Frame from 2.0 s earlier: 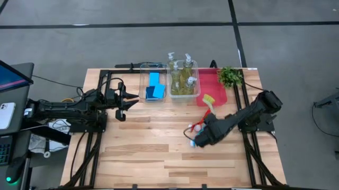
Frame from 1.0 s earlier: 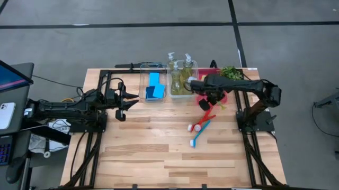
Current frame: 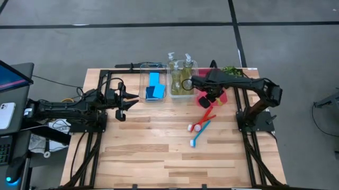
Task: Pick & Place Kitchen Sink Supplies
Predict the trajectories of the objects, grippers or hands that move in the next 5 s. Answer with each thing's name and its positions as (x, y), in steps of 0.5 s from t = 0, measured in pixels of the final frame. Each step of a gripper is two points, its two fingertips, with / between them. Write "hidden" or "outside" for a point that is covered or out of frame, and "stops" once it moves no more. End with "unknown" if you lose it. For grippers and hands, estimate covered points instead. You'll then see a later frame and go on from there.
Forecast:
blue dish brush: (199, 134) (199, 134) (199, 134) (199, 134) hidden (204, 140) (204, 141) hidden (210, 108) (211, 99) (213, 89)
right gripper: (217, 92)/(214, 94) (220, 89)/(212, 93) (211, 109)/(208, 116) (201, 130)/(205, 139) (201, 132)/(205, 141) (203, 138)/(204, 143) (202, 138)/(203, 140) (203, 127)/(204, 129) (211, 107)/(210, 109) (212, 98)/(210, 100) (214, 88)/(211, 90)

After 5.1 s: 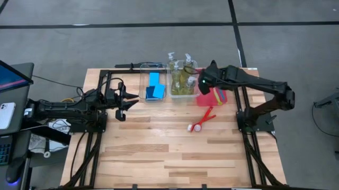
blue dish brush: (213, 87) (211, 87) (208, 87) (206, 87) (204, 87) stops
right gripper: (214, 85)/(211, 88) (212, 85)/(208, 88) (211, 84)/(206, 88) (213, 93)/(208, 99) (214, 102)/(211, 109) (211, 111)/(209, 120) (202, 116)/(203, 127) (200, 118)/(201, 128) (199, 118)/(200, 128) stops

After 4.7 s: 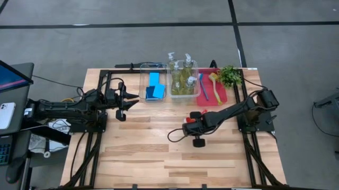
red dish brush: (197, 117) hidden (200, 120) hidden hidden hidden (198, 125) (194, 127) stops
red dish brush: hidden hidden (198, 121) (197, 122) (197, 124) (196, 125) (197, 127) hidden hidden (192, 130) (192, 131)
right gripper: (197, 119)/(198, 128) (197, 117)/(197, 126) (197, 116)/(197, 125) (197, 117)/(197, 125) (196, 119)/(196, 125) (196, 120)/(195, 126) (197, 120)/(197, 128) (193, 124)/(194, 132) stops

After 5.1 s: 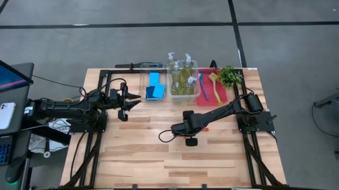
red dish brush: (192, 128) (192, 128) (192, 128) (192, 128) (192, 128) (191, 129) (190, 129) (189, 130) (188, 133) (187, 134) (187, 135)

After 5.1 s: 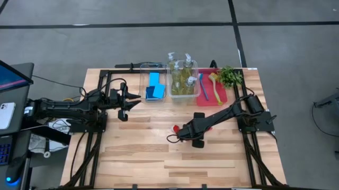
red dish brush: (197, 133) hidden hidden (199, 135) (199, 134) (201, 129) (200, 123) (209, 108) (220, 92) (222, 86) (219, 85)
right gripper: (197, 129)/(196, 136) (197, 131)/(197, 139) (197, 132)/(197, 138) (197, 133)/(197, 137) (197, 132)/(198, 135) (199, 128)/(199, 131) (200, 122)/(200, 125) (211, 107)/(209, 109) (222, 92)/(219, 93) (224, 85)/(221, 87) (220, 84)/(218, 85)

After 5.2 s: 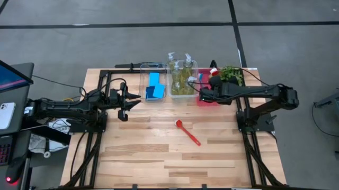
red dish brush: (188, 132) (188, 132) (188, 132) (188, 132) (187, 133) (187, 133) (187, 133) (183, 135) (182, 130) (182, 122) (183, 116)
red dish brush: (218, 84) hidden hidden hidden (206, 80) stops
right gripper: (219, 84)/(217, 85) (222, 83)/(213, 86) (212, 100)/(203, 105) (201, 118)/(193, 124) (193, 131)/(186, 137) (191, 131)/(186, 138) (189, 132)/(187, 135) (184, 133)/(184, 137) (183, 128)/(182, 131) (183, 120)/(182, 123) (184, 115)/(182, 118)

